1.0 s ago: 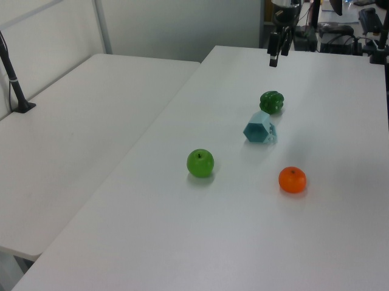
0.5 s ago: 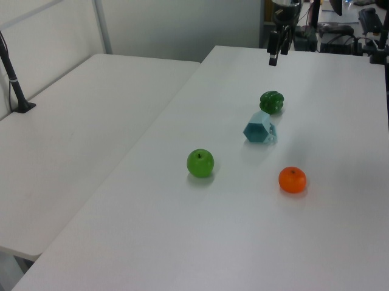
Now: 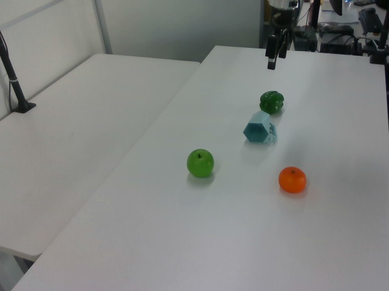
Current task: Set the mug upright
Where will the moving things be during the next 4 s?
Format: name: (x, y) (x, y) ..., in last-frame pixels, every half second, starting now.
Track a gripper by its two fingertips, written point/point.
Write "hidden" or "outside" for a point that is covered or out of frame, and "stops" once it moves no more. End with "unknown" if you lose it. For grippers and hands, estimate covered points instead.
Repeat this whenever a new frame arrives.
light blue hexagonal mug: (260, 129) (260, 129) (260, 129) (260, 129) (259, 127) (255, 122) (246, 127) (243, 132) (243, 132)
gripper: (282, 58)/(271, 69) (275, 65)/(266, 83) (263, 95)/(258, 119) (260, 109)/(258, 131) (257, 114)/(257, 122) (255, 112)/(255, 113) (249, 119)/(249, 120) (246, 117)/(244, 119) (250, 108)/(239, 120)

